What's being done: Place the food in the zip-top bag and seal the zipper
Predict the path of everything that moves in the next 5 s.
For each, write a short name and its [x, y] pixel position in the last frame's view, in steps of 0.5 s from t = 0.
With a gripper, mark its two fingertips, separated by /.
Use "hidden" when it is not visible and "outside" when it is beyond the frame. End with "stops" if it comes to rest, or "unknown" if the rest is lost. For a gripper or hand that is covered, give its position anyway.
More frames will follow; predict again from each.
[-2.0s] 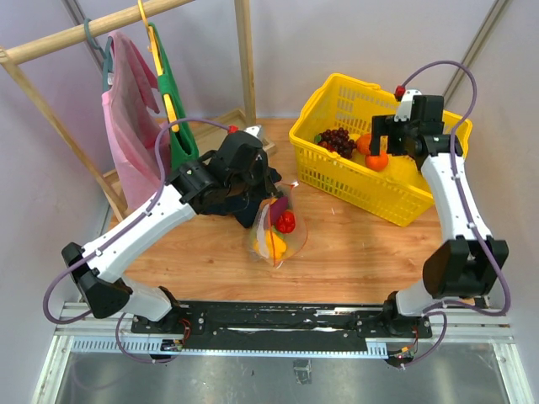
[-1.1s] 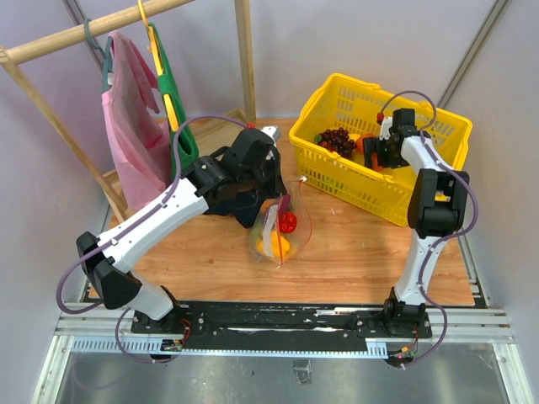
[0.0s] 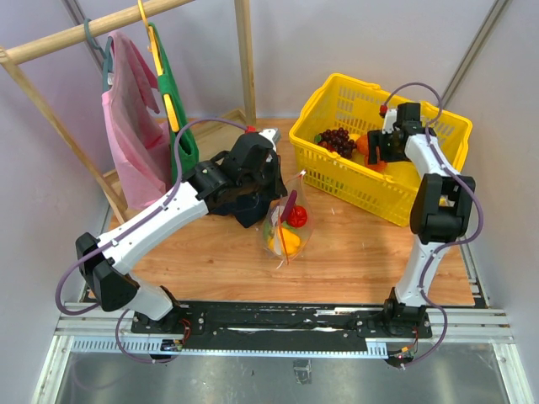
orange: [376, 162] [375, 162] [374, 161] [373, 160] [375, 157] [388, 144] [388, 144] [351, 161] [309, 193] [297, 208] [300, 224]
small orange pumpkin: [366, 144] [366, 142] [366, 141] [368, 141] [367, 141] [381, 163] [373, 166] [368, 164] stops
robot's right gripper: [369, 163]/[389, 161] [365, 172]/[383, 170] [361, 168]/[384, 165] [360, 163]/[381, 160] [362, 162]/[382, 159] [376, 142]/[399, 140] [377, 143]/[403, 140] [340, 157]/[366, 145] [292, 206]/[311, 189] [280, 215]/[297, 199] [281, 212]/[301, 197]

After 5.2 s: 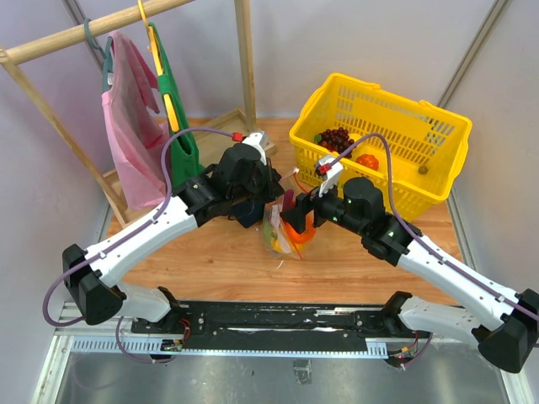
clear zip-top bag: [288, 217] [288, 217] [288, 217] [291, 220] [297, 226] [302, 229] [304, 226] [301, 226] stops
orange: [301, 229] [300, 234] [299, 238] [298, 239] [297, 239] [298, 238] [299, 233] [295, 233] stops
purple sweet potato: [286, 205] [286, 205] [286, 205] [287, 209] [287, 219] [288, 225] [289, 221] [285, 218] [284, 216] [282, 218] [281, 221]
yellow bell pepper: [285, 241] [284, 241] [284, 241] [291, 241] [307, 243] [318, 244] [318, 243] [315, 242] stops
orange-green mango: [271, 233] [271, 233] [271, 232] [273, 232] [277, 231] [280, 229] [279, 225] [276, 221] stops
robot's left gripper: [283, 190]/[283, 190] [283, 190]/[283, 190] [283, 191]/[283, 191] [281, 192]/[281, 192] [283, 212]/[283, 212] [281, 218]/[281, 218] [280, 212]/[280, 212] [274, 208]/[274, 208] [276, 211]/[276, 211] [273, 206]/[280, 205] [271, 203]/[271, 203]
robot's right gripper: [281, 212]/[303, 196] [292, 209]/[314, 193] [308, 222]/[325, 214] [315, 223]/[316, 223] [317, 207]/[318, 206] [315, 204]/[316, 203] [326, 195]/[327, 195] [329, 196]/[330, 196] [323, 200]/[324, 199] [314, 200]/[315, 200] [317, 199]/[318, 198]

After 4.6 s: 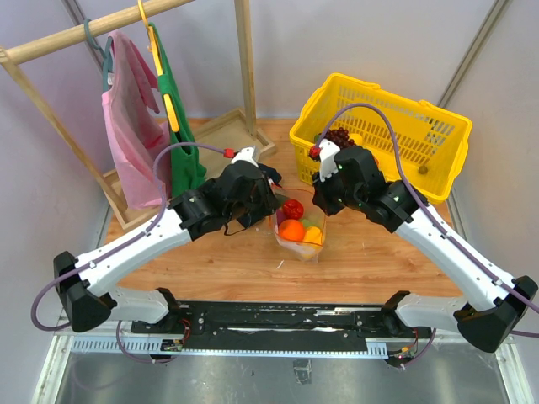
small orange pumpkin: [367, 163] hidden hidden hidden hidden [367, 163] [367, 163] [367, 163] [371, 159] [386, 146] [380, 141]
yellow bell pepper: [311, 238] [313, 243] [315, 249] [309, 248] [304, 247] stops
robot's left gripper: [275, 204]/[279, 203] [270, 202]/[270, 202] [267, 214]/[267, 214] [270, 207]/[270, 207] [273, 208]/[273, 208] stops
robot's right gripper: [314, 200]/[315, 200] [319, 197]/[320, 196] [319, 208]/[320, 207] [316, 200]/[325, 194] [342, 164]/[363, 156] [373, 146]/[396, 147] [366, 157]/[387, 161] [359, 164]/[373, 167] [363, 163]/[372, 165] [385, 144]/[400, 145] [379, 139]/[395, 138]

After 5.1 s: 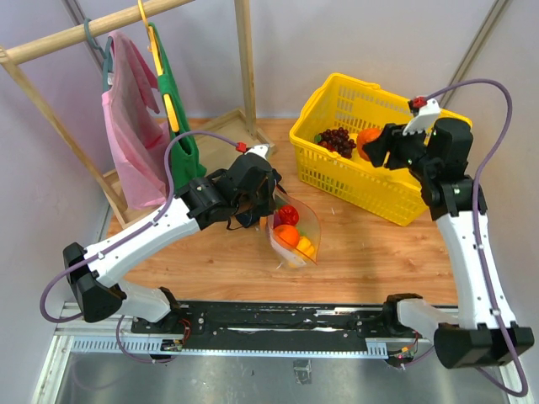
clear zip-top bag: [292, 230] [291, 229] [291, 229] [291, 228] [291, 228] [291, 228] [291, 227] [291, 227] [289, 224] [301, 227] [314, 230]
orange: [286, 237] [286, 236] [286, 236] [286, 236] [286, 236] [286, 236] [286, 236] [286, 236] [292, 229] [305, 230] [319, 231]
small orange pumpkin: [371, 143] [336, 165] [324, 175] [313, 185] [301, 196] [290, 206] [284, 211] [283, 211] [285, 207] [292, 213] [300, 219]
purple sweet potato: [277, 221] [276, 221] [274, 222] [273, 222] [272, 223] [271, 224] [270, 224] [270, 224] [272, 227] [285, 234] [298, 241]
yellow bell pepper: [304, 247] [303, 247] [304, 247] [304, 247] [305, 247] [305, 247] [305, 247] [304, 249] [303, 248] [321, 248] [339, 248]
orange-green mango: [269, 221] hidden hidden hidden hidden hidden hidden hidden [266, 226] [279, 235] [293, 244]
robot's left gripper: [275, 206]/[275, 206] [274, 203]/[274, 203] [275, 202]/[275, 202] [276, 204]/[276, 204] [274, 208]/[274, 208] [275, 208]/[275, 208] [272, 208]/[272, 208] [271, 208]/[271, 208] [275, 206]/[275, 206] [251, 198]/[270, 196] [244, 202]/[261, 206]
robot's right gripper: [365, 146]/[381, 143] [310, 193]/[323, 183] [286, 219]/[300, 208] [284, 213]/[298, 203] [275, 214]/[289, 203] [279, 218]/[301, 198] [305, 245]/[327, 221] [307, 257]/[325, 235] [314, 236]/[315, 234] [331, 227]/[332, 226] [347, 225]/[348, 224]

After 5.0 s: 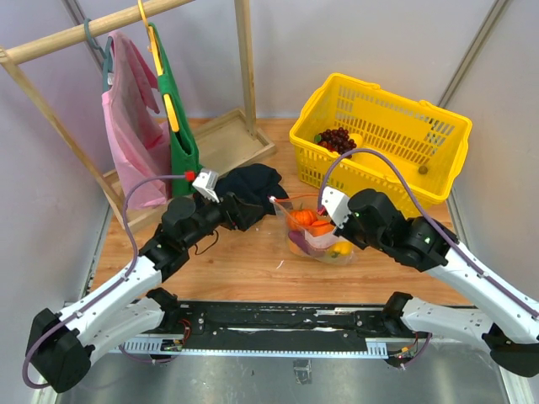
clear zip-top bag: [315, 231] [315, 233] [315, 235] [316, 236] [312, 237] [297, 235] [281, 231] stops
orange: [320, 231] [322, 232] [322, 235] [322, 238] [320, 238] [309, 238] [293, 235] stops
small orange pumpkin: [301, 220] [302, 221] [303, 223] [304, 226] [300, 226] [287, 224] [276, 219] stops
purple sweet potato: [299, 242] [300, 243] [299, 245] [299, 247] [296, 248] [284, 246] [267, 240] stops
yellow bell pepper: [340, 248] [341, 249] [341, 251] [340, 254] [338, 253] [323, 247] [299, 233] stops
orange-green mango: [294, 245] [295, 246] [295, 248] [296, 250] [290, 250] [270, 246] [249, 239] stops
robot's left gripper: [245, 202]/[262, 208] [259, 204]/[272, 222] [270, 204]/[280, 228] [280, 207]/[284, 227] [285, 218]/[285, 220] [276, 217]/[276, 217] [269, 212]/[269, 212] [267, 214]/[267, 214] stops
robot's right gripper: [348, 225]/[348, 224] [350, 228]/[351, 227] [348, 232]/[348, 231] [347, 234]/[348, 233] [347, 233]/[347, 233] [344, 237]/[347, 229] [313, 229]/[318, 211] [273, 210]/[275, 198] [255, 210]/[256, 203] [253, 212]/[254, 208] [255, 213]/[256, 208]

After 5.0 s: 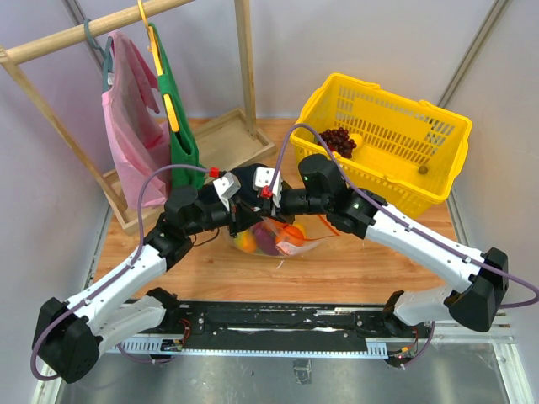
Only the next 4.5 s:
orange: [291, 237] [291, 237] [292, 239] [293, 237] [297, 231] [294, 227] [300, 228] [301, 229] [301, 231] [297, 231]
yellow bell pepper: [297, 232] [297, 231] [298, 233] [300, 236] [306, 242] [304, 241] [316, 242] [316, 243] [314, 243] [310, 242]
orange-green mango: [245, 241] [246, 242] [247, 244] [248, 246] [252, 248] [251, 243] [266, 249] [265, 250] [264, 251] [260, 253]
robot's left gripper: [266, 217]/[266, 217] [266, 218]/[266, 219] [268, 221]/[268, 221] [264, 218]/[264, 218] [260, 214]/[260, 214] [252, 205]/[252, 205] [245, 198]/[256, 209] [264, 197]/[274, 219] [281, 212]/[285, 228] [282, 221]/[282, 221]
robot's right gripper: [255, 213]/[256, 208] [257, 212]/[257, 210] [260, 215]/[260, 213] [270, 216]/[270, 214] [291, 215]/[292, 213] [302, 214]/[303, 212] [305, 217]/[306, 215] [302, 219]/[302, 217] [298, 221]/[298, 219] [302, 218]/[303, 216]

